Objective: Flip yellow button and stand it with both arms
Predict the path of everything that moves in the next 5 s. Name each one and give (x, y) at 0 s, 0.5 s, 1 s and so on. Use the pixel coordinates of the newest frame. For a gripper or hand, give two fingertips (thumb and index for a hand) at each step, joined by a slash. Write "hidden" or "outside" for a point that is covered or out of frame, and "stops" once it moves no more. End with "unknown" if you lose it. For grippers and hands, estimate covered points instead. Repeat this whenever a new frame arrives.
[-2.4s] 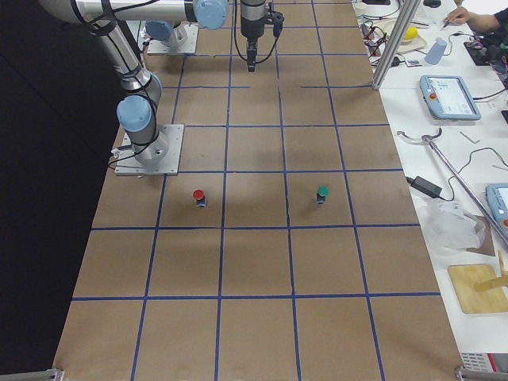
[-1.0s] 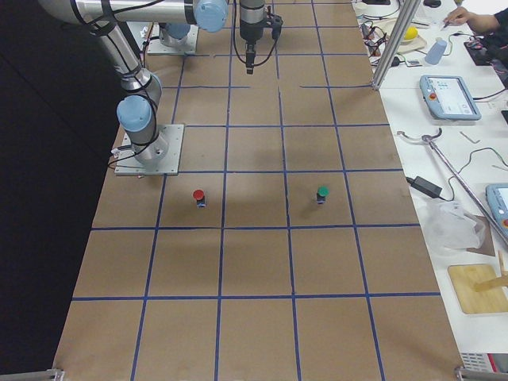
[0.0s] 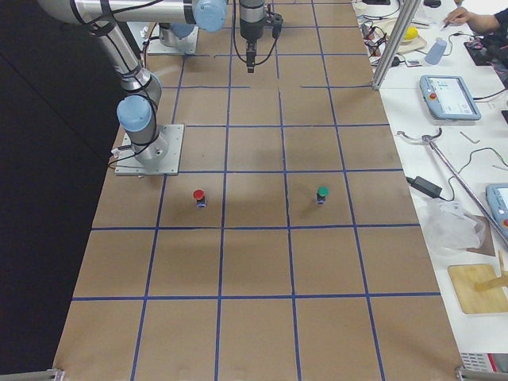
robot's left gripper: (261, 7)/(260, 15) (260, 10)/(258, 18) (257, 13)/(257, 17) (257, 12)/(256, 14) (258, 24)/(258, 21) (263, 30)/(263, 24) (263, 20)/(262, 10) (262, 9)/outside stops
robot's right gripper: (252, 57)/(251, 73) (251, 58)/(249, 74) (251, 58)/(249, 74) (252, 58)/(250, 74) (252, 58)/(251, 74) (256, 56)/(253, 73) (269, 34)/(258, 55) (276, 14)/(262, 35) outside/(263, 19) outside/(258, 15) outside/(257, 15)

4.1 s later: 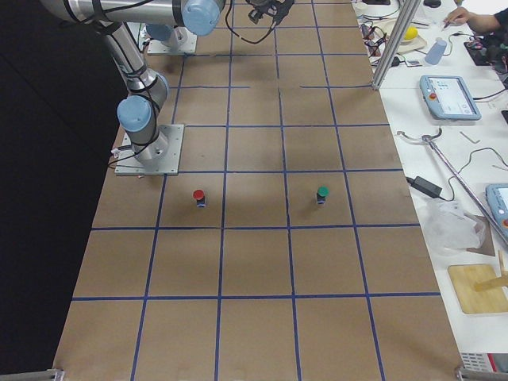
yellow push button: hidden hidden hidden hidden hidden hidden hidden hidden (264, 92) (265, 126) (268, 165)
robot's left gripper: (261, 9)/outside (261, 10)/outside (260, 10)/outside (260, 11)/outside (260, 11)/outside (260, 16)/outside (257, 20)/outside (255, 38)/(249, 23) (265, 43)/(261, 45) (254, 39)/(252, 47) (250, 29)/(248, 39)
robot's right gripper: outside/(261, 16) outside/(257, 17) outside/(257, 13) outside/(259, 11) outside/(261, 8) outside/(263, 9) (274, 9)/(267, 19) (275, 39)/(269, 49) (266, 82)/(265, 92) (263, 120)/(267, 129) (264, 157)/(271, 164)

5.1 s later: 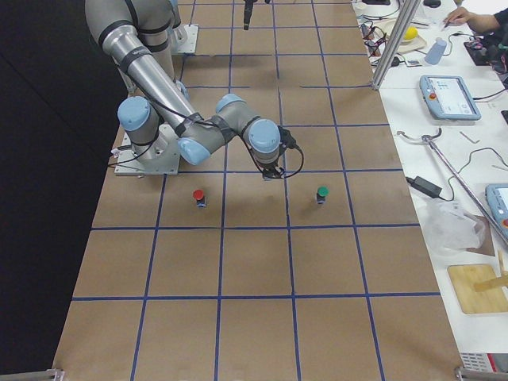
yellow push button: (268, 174) (266, 183) (263, 192) (261, 192) stops
human hand: (449, 22)/(443, 22) (449, 23)/(443, 23) (450, 24)/(444, 23) (467, 24)/(461, 22) (484, 24)/(479, 21) outside outside outside outside (483, 30)/(477, 28) (491, 26)/(486, 24)
robot's left gripper: (250, 24)/(248, 34) outside/(257, 8) outside outside outside outside outside outside/(267, 4) outside/(265, 4) (268, 2)/(268, 12) outside/(276, 2)
robot's right gripper: (264, 164)/(271, 171) (261, 177)/(270, 182) (255, 187)/(265, 190) (252, 188)/(262, 190) (249, 189)/(264, 191) (247, 180)/(268, 190) (248, 159)/(265, 177) (254, 107)/(261, 126) (248, 68)/(244, 85) (254, 54)/(250, 71) (257, 55)/(253, 71)

